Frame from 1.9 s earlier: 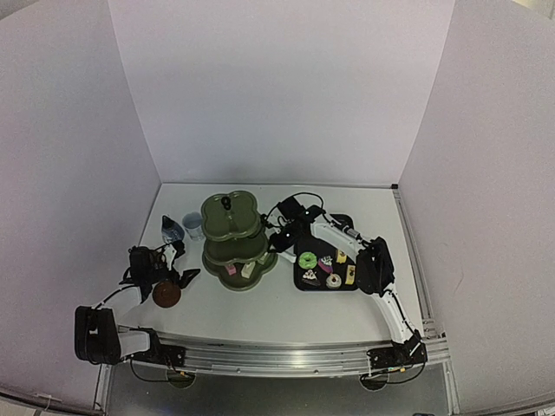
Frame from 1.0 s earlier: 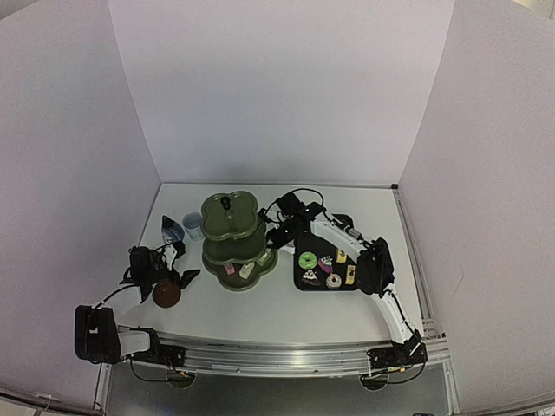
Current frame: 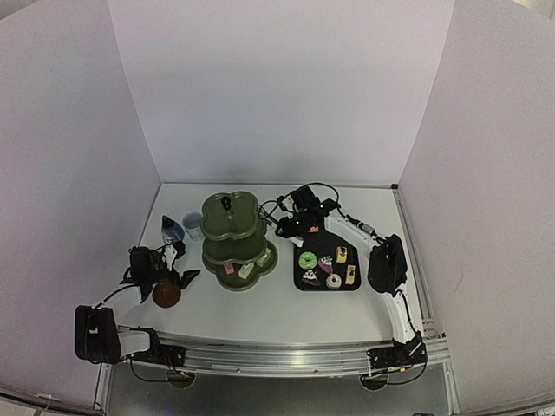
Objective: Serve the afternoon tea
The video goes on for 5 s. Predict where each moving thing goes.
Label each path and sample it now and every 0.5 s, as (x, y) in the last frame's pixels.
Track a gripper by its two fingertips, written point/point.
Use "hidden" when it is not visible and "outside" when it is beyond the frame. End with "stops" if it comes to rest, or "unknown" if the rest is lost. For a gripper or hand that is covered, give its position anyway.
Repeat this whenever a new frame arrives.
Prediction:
metal tongs with white handle: (279, 225) (304, 218) (327, 250) (334, 262) (333, 263) (332, 266) (331, 264) (331, 258) (316, 271) (268, 278) (224, 284)
green donut: (308, 260) (308, 260) (308, 260) (308, 260) (308, 260) (307, 261) (307, 258) (306, 247) (284, 253) (240, 258) (200, 262)
left gripper: (183, 244)/(200, 270) (183, 244)/(200, 271) (182, 244)/(199, 272) (181, 244)/(199, 272) (181, 244)/(199, 271) (181, 243)/(199, 271) (181, 243)/(199, 271) (176, 240)/(194, 268) (166, 238)/(185, 265) (157, 235)/(178, 261) (148, 233)/(172, 257)
right gripper: (277, 232)/(285, 224) (304, 227)/(313, 219) (326, 258)/(334, 249) (334, 269)/(341, 260) (334, 270)/(340, 260) (333, 272)/(339, 263) (332, 270)/(338, 262) (332, 264)/(337, 257) (316, 277)/(322, 270) (268, 284)/(274, 277) (223, 290)/(230, 284)

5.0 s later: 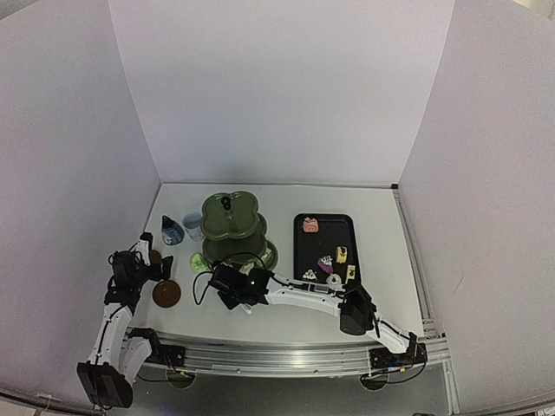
metal tongs with white handle: (224, 284) (226, 282) (229, 281) (229, 280) (229, 278) (228, 276) (228, 274) (228, 273) (227, 282) (253, 291) (283, 297)
green donut: (199, 263) (206, 260) (212, 257) hidden hidden hidden hidden hidden hidden hidden hidden
right gripper: (223, 290)/(230, 284) (225, 289)/(232, 283) (227, 288)/(234, 282) (227, 287)/(234, 282) (226, 285)/(234, 280) (226, 284)/(234, 277) (225, 282)/(234, 275) (225, 281)/(234, 274) (224, 289)/(233, 282) (251, 298)/(260, 290) (284, 305)/(292, 296)

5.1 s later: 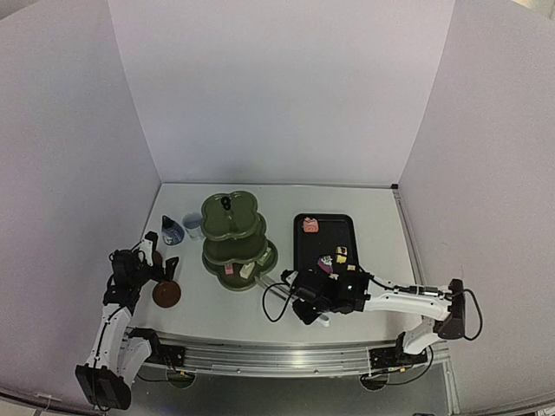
metal tongs with white handle: (291, 299) (336, 287) (340, 285) (340, 284) (341, 282) (341, 281) (336, 276) (326, 235) (306, 236) (286, 238) (277, 237)
chocolate cake slice: hidden (310, 277) (310, 277) (310, 277) (310, 277) (309, 277) (305, 270) (295, 214) hidden hidden hidden
left gripper: (154, 232)/(179, 257) (155, 232)/(181, 258) (157, 232)/(181, 259) (158, 232)/(182, 260) (159, 233)/(183, 261) (159, 233)/(183, 262) (158, 232)/(184, 259) (157, 229)/(185, 256) (161, 230)/(187, 258) (164, 231)/(190, 260) (166, 232)/(191, 261)
right gripper: (293, 307)/(300, 297) (334, 293)/(341, 283) (338, 291)/(343, 280) (339, 289)/(344, 279) (341, 286)/(345, 277) (341, 285)/(344, 277) (337, 280)/(341, 273) (330, 242)/(335, 235) (308, 243)/(314, 236) (286, 244)/(292, 237) (277, 243)/(283, 236)

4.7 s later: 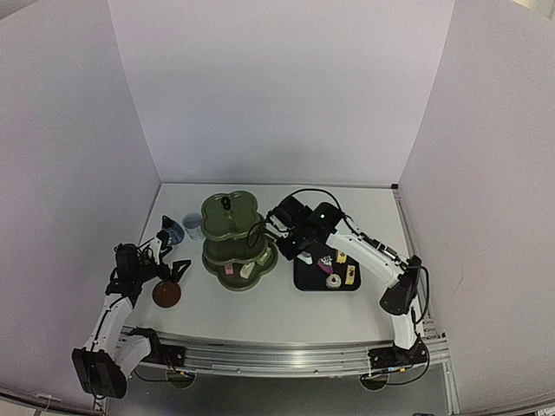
metal tongs with white handle: (277, 238) (277, 237) (306, 246) (332, 256) (341, 264) (346, 268) (347, 270) (345, 268) (342, 260) (344, 259) (348, 267)
right gripper: (277, 244)/(284, 237) (276, 243)/(283, 235) (305, 252)/(312, 243) (330, 261)/(338, 252) (340, 269)/(347, 260) (345, 273)/(351, 263) (345, 275)/(351, 265) (343, 273)/(350, 264) (340, 266)/(347, 256) (344, 266)/(350, 255) (348, 272)/(354, 262)

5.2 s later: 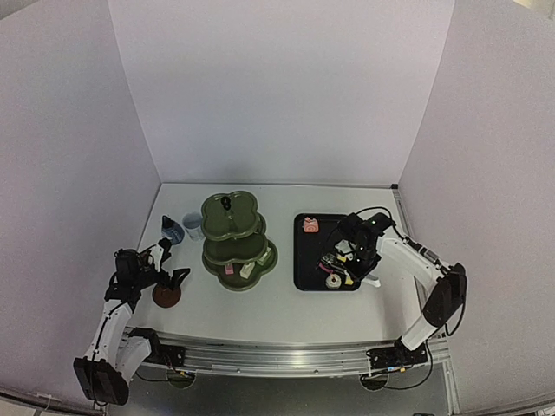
metal tongs with white handle: (349, 271) (351, 270) (350, 270) (348, 265) (343, 240) (324, 213) (311, 238) (299, 253) (285, 256) (282, 256) (297, 255)
pink cake slice: (327, 265) (327, 264) (326, 263) (324, 260) (316, 231) (296, 197) (280, 220) (263, 237) (249, 242) stops
right gripper: (349, 276)/(355, 267) (351, 275)/(356, 266) (351, 275)/(355, 267) (348, 269)/(353, 262) (344, 246)/(349, 239) (326, 219)/(331, 212) (314, 245)/(319, 238) (302, 260)/(307, 253) (285, 262)/(291, 255) (282, 262)/(287, 253) (296, 261)/(302, 253)

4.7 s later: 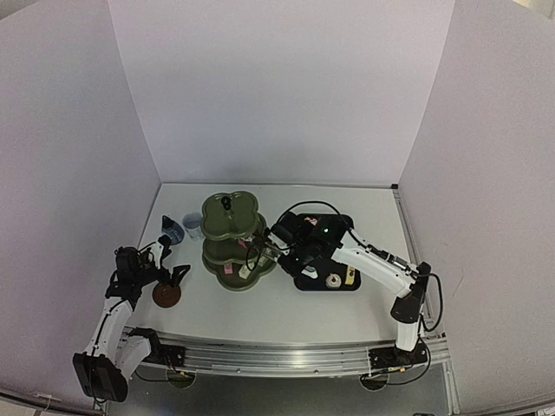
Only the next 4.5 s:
metal tongs with white handle: (281, 256) (304, 255) (328, 255) (351, 254) (355, 275) (356, 277) (356, 277) (356, 285) (355, 267) (354, 249)
yellow rectangular cake: (350, 275) (350, 275) (350, 275) (350, 275) hidden hidden (350, 275) (350, 270) (344, 246) (338, 222)
right gripper: (281, 262)/(286, 252) (303, 261)/(310, 254) (325, 261)/(335, 256) (348, 260)/(359, 257) (351, 281)/(362, 278) (352, 283)/(363, 280) (353, 283)/(363, 281) (354, 290)/(362, 288) (353, 274)/(362, 271) (353, 258)/(362, 254)

